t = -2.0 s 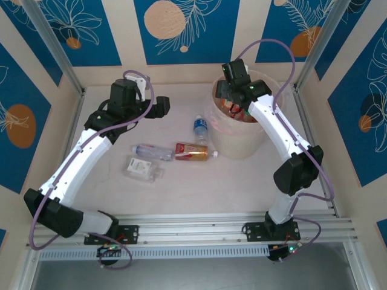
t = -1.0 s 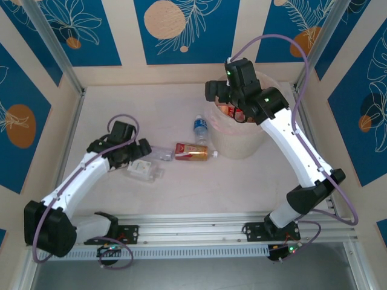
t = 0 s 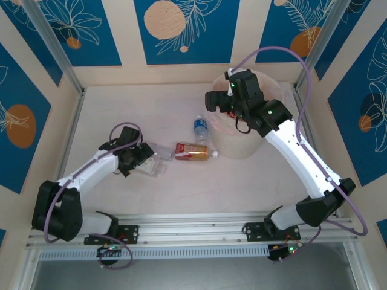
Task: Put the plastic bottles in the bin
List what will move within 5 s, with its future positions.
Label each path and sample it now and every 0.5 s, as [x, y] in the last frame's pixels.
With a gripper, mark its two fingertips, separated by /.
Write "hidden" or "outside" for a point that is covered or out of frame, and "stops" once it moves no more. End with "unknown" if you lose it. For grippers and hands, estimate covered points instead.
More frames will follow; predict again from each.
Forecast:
square clear bottle with white label: [147, 165] [147, 162] [146, 161] [148, 154] [143, 152] [143, 151] [143, 150] [142, 150] [141, 150] [139, 144] [152, 119]
slim clear bottle with lavender label: [155, 150] [160, 143] stops
robot's left gripper: [131, 169]/[148, 155] [129, 164]/[148, 152] [133, 164]/[150, 152] [134, 156]/[153, 146] [128, 151]/[149, 148] [131, 152]/[151, 146] [133, 156]/[152, 147] [133, 154]/[152, 144] [135, 155]/[151, 148] [132, 148]/[147, 141] [143, 123]/[159, 121]
robot's right gripper: [211, 97]/[236, 94] [211, 98]/[237, 96] [212, 99]/[237, 97] [211, 99]/[236, 96] [212, 100]/[237, 97] [212, 100]/[237, 98] [211, 102]/[235, 100] [210, 102]/[234, 99] [211, 102]/[236, 100] [214, 102]/[239, 101] [213, 103]/[236, 103]

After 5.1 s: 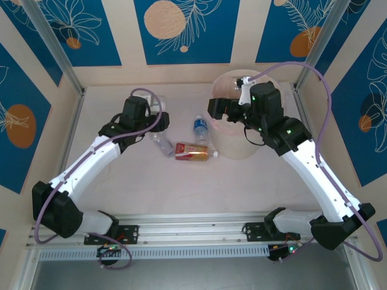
square clear bottle with white label: [155, 114] [174, 92] [183, 94] [186, 94] [190, 92] [222, 89] [253, 86] [259, 97] [255, 98] [253, 101] [253, 103]
robot's left gripper: [148, 118]/[165, 118] [167, 95]/[183, 103] [181, 93]/[194, 107] [184, 93]/[196, 108] [181, 89]/[198, 109] [164, 84]/[185, 101] [159, 92]/[181, 103] [157, 93]/[180, 103] stops
robot's right gripper: [212, 102]/[234, 102] [203, 94]/[224, 91] [189, 91]/[211, 88] [186, 92]/[202, 90] [190, 90]/[201, 88] [247, 66]/[261, 69] [251, 80]/[262, 86] [265, 89]/[272, 98] [260, 85]/[272, 99] [258, 81]/[277, 91] [265, 88]/[279, 95]

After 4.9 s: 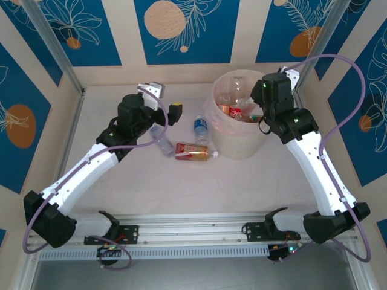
square clear bottle with white label: [254, 102] [249, 107] [244, 112] stops
slim clear bottle with lavender label: [161, 141] [161, 141] [161, 141] [161, 141] [161, 141] [161, 141] [158, 137] [155, 121] [172, 117] [183, 119] [188, 117]
robot's left gripper: [155, 95]/[178, 103] [156, 96]/[178, 103] [152, 94]/[176, 99] [139, 126]/[158, 118] [148, 139]/[165, 130] [153, 144]/[166, 137] [153, 138]/[162, 134] [147, 116]/[158, 114] [174, 110]/[184, 115] [186, 110]/[195, 119] [188, 110]/[196, 120]
robot's right gripper: [263, 85]/[279, 93] [267, 102]/[275, 107] [261, 97]/[274, 103] [242, 89]/[267, 94] [237, 91]/[263, 95] [237, 93]/[262, 97] [234, 97]/[258, 101] [222, 99]/[244, 103] [194, 101]/[212, 100] [185, 98]/[199, 96] [184, 97]/[190, 96]

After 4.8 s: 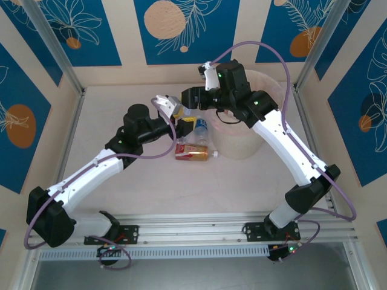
slim clear bottle with lavender label: [185, 120] [193, 114] [222, 101] [255, 88] [256, 97] [257, 101] [256, 101] [253, 100] [250, 100] [246, 101] [245, 101]
robot's left gripper: [188, 110]/[196, 119] [185, 104]/[200, 120] [170, 98]/[189, 114] [166, 99]/[186, 113] [165, 100]/[186, 114] [165, 100]/[186, 114] [166, 100]/[186, 114] [166, 100]/[186, 114] [165, 100]/[186, 113] [164, 100]/[185, 112] [162, 100]/[184, 109]
robot's right gripper: [182, 97]/[193, 95] [187, 95]/[194, 94] [222, 57]/[232, 55] [254, 50]/[264, 49] [259, 68]/[268, 68] [255, 78]/[264, 78] [256, 73]/[264, 73] [247, 74]/[256, 72] [238, 75]/[246, 73] [220, 96]/[236, 89] [218, 86]/[235, 80]

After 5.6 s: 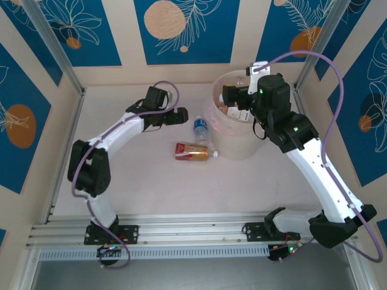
clear bottle with blue label: [201, 130] [201, 130] [200, 130] [188, 119] [176, 108] [168, 100] [181, 101] [194, 105] [199, 105] [205, 101] [217, 95]
robot's left gripper: [166, 120]/[185, 117] [187, 128]/[205, 126] [189, 132]/[205, 132] [186, 135]/[198, 135] [170, 121]/[182, 121] [160, 108]/[173, 109] [183, 104]/[193, 110] [196, 110]/[203, 120] [196, 109]/[205, 122] [182, 98]/[199, 115] [172, 103]/[193, 113]
robot's right gripper: [229, 86]/[257, 82] [229, 90]/[257, 87] [231, 90]/[260, 87] [229, 92]/[258, 89] [227, 93]/[254, 91] [218, 95]/[242, 93] [197, 97]/[214, 95] [195, 90]/[205, 89] [197, 90]/[202, 89] [221, 69]/[228, 69] [243, 52]/[252, 53]

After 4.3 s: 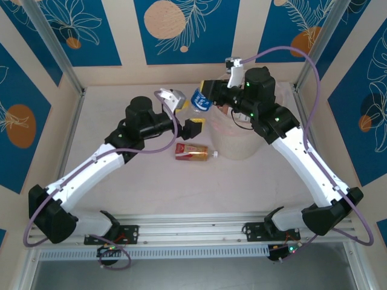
clear bottle with blue label: [200, 103] [212, 97] [225, 92] [230, 90] [226, 94] [226, 96] [223, 97] [224, 98] [226, 101] stops
robot's left gripper: [190, 104]/[205, 120] [174, 100]/[194, 113] [170, 105]/[191, 114] [169, 106]/[190, 114] [172, 109]/[193, 116] [173, 108]/[194, 115] [174, 109]/[194, 115] [174, 109]/[194, 115] [173, 108]/[193, 115] [168, 109]/[189, 113] [157, 135]/[177, 130]
robot's right gripper: [203, 83]/[208, 82] [244, 51]/[252, 52] [234, 63]/[242, 62] [230, 72]/[237, 72] [224, 75]/[233, 76] [229, 77]/[243, 78] [221, 73]/[236, 73] [221, 79]/[233, 79] [234, 83]/[244, 83] [231, 79]/[242, 78] [222, 81]/[249, 79]

